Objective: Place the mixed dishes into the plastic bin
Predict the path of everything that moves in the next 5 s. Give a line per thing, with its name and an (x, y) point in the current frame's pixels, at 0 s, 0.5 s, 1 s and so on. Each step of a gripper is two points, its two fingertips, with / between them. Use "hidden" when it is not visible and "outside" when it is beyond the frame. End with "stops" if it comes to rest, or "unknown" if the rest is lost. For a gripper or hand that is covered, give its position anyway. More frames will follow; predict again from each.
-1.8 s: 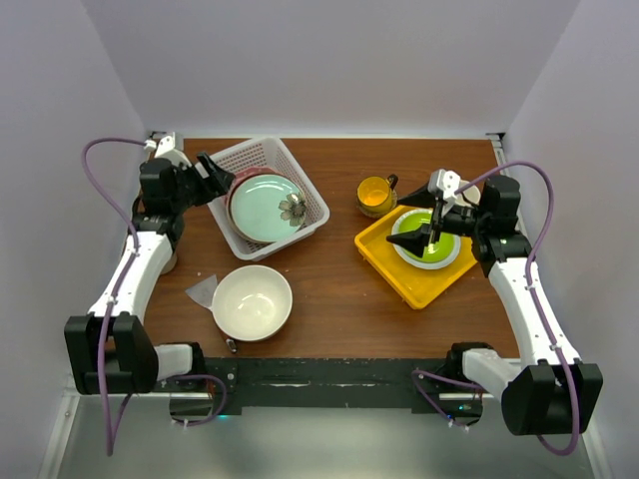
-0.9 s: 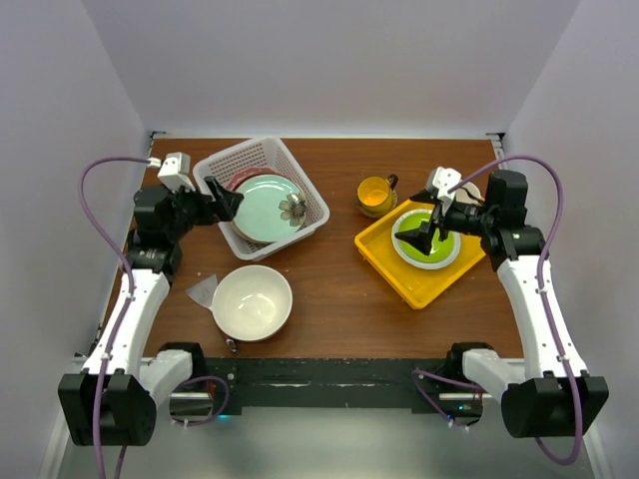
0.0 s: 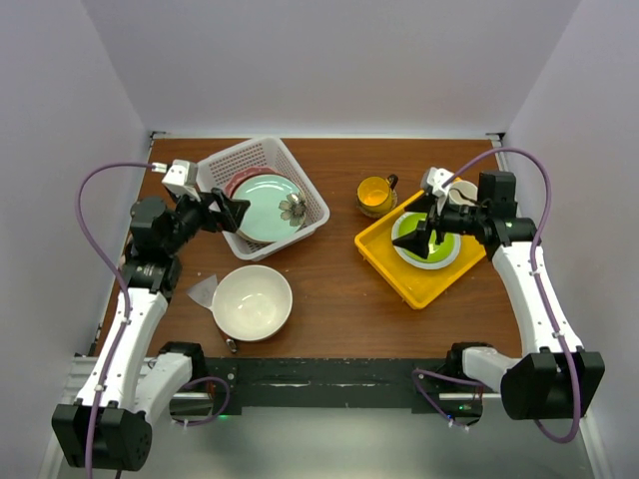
large cream bowl: (252, 302) (252, 302) (252, 302) (252, 302) (252, 302) (252, 302) (252, 302) (252, 302) (252, 302) (253, 302) (278, 311)
robot's left gripper: (217, 194)/(248, 201) (218, 194)/(249, 202) (221, 197)/(251, 206) (221, 197)/(251, 206) (220, 196)/(250, 206) (220, 196)/(250, 206) (220, 196)/(250, 206) (200, 200)/(234, 202) (182, 207)/(216, 201) stops
robot's right gripper: (393, 241)/(404, 209) (393, 248)/(403, 216) (397, 243)/(411, 213) (402, 231)/(422, 204) (405, 214)/(430, 193) (394, 197)/(421, 185) (356, 213)/(372, 189) (318, 297)/(301, 264) (291, 329)/(268, 305) (278, 326)/(278, 326) (306, 333)/(306, 333)

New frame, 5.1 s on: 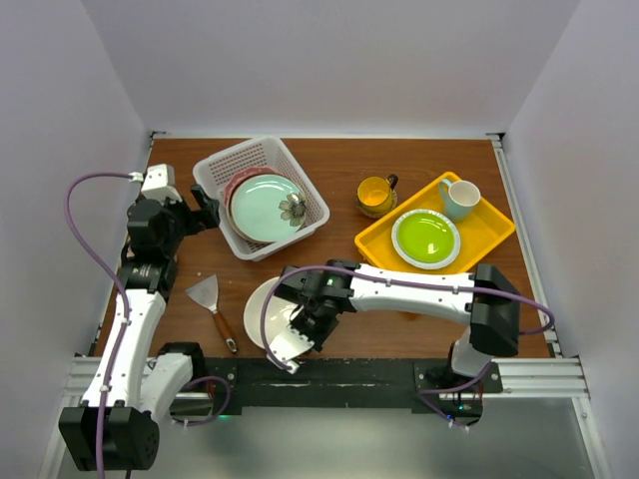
large cream bowl: (284, 313) (298, 307) (293, 290) (288, 244) (279, 214) (281, 199) stops
robot's right gripper: (313, 335)/(312, 334) (326, 327)/(325, 326) (321, 312)/(321, 311) (315, 278)/(314, 278) (293, 245)/(293, 244) (284, 225)/(284, 224) (286, 227)/(286, 227) (284, 224)/(284, 214) (284, 215)/(285, 196) (325, 221)/(331, 194) (345, 243)/(354, 212)

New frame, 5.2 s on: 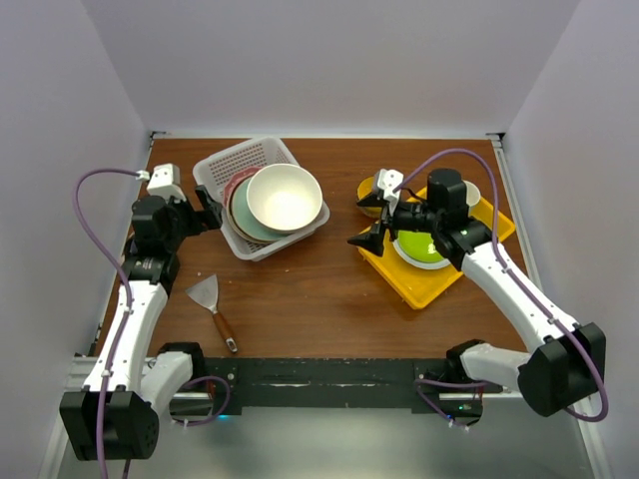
pale pink mug: hidden hidden (157, 252) (157, 252) (157, 252) (157, 252) (162, 244) (168, 228) (180, 198) (203, 180) (225, 159)
robot's left gripper: (185, 210)/(219, 204) (169, 218)/(204, 208) (152, 217)/(187, 204) (152, 227)/(180, 213) (159, 236)/(168, 231) (162, 236)/(163, 235) (165, 229)/(166, 228) (172, 211)/(173, 211) (182, 183)/(184, 182) (212, 167)/(214, 167) (231, 144)/(232, 144)

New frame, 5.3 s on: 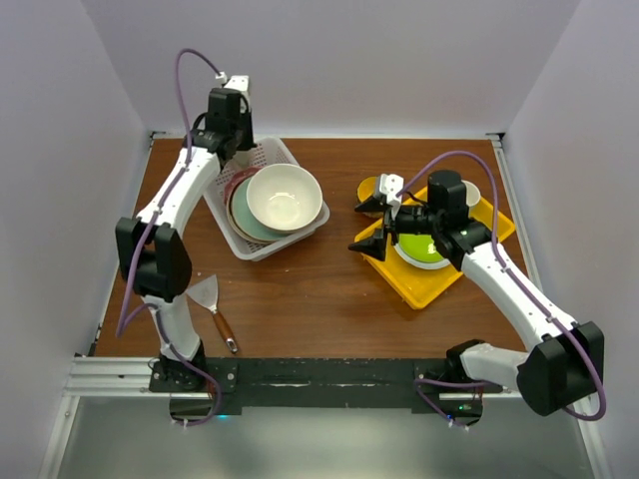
pale pink mug: (237, 149) (253, 148) (262, 149) stops
robot's left gripper: (247, 137)/(249, 137) (266, 138)/(267, 138) (274, 144)/(277, 145) (268, 137)/(283, 139) (251, 120)/(282, 126) (235, 109)/(272, 116) (206, 123)/(247, 127) (196, 176)/(237, 181) (195, 188)/(235, 194) stops
robot's right gripper: (349, 245)/(355, 209) (350, 244)/(356, 209) (352, 243)/(358, 208) (354, 241)/(361, 206) (356, 239)/(364, 204) (360, 236)/(370, 201) (365, 226)/(377, 192) (363, 198)/(382, 169) (365, 182)/(392, 168) (378, 181)/(400, 175) (381, 190)/(396, 187)

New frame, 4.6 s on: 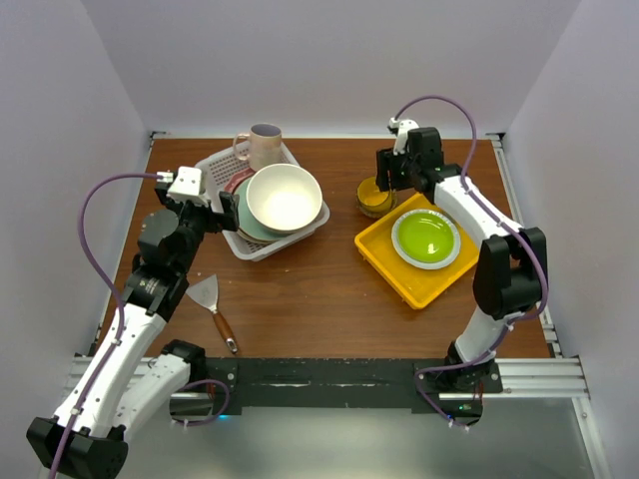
yellow cup with dark handle: (375, 195) (375, 195) (377, 195) (379, 193) (380, 186) (370, 177) (345, 175) (315, 183) (295, 185) (286, 195) (287, 199)
robot's right gripper: (379, 182)/(399, 177) (382, 191)/(395, 188) (389, 191)/(392, 190) (392, 188)/(395, 188) (394, 179)/(396, 179) (385, 169)/(387, 168) (360, 164)/(362, 162) (326, 170)/(328, 168) (305, 175)/(306, 173) (295, 184)/(296, 183) (296, 189)/(298, 188)

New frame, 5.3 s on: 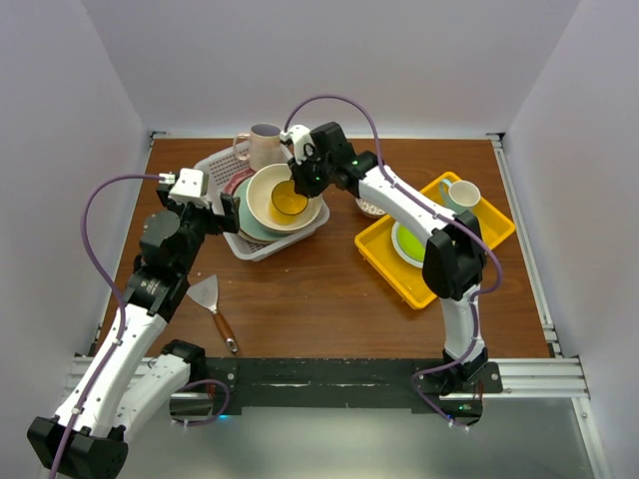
robot's right gripper: (297, 190)/(298, 188) (293, 190)/(300, 184) (292, 183)/(305, 170) (298, 188)/(312, 166) (309, 202)/(322, 170) (345, 198)/(360, 167) (385, 185)/(408, 164) (395, 185)/(423, 177) (393, 186)/(421, 185) (384, 189)/(397, 186) (384, 194)/(385, 193)

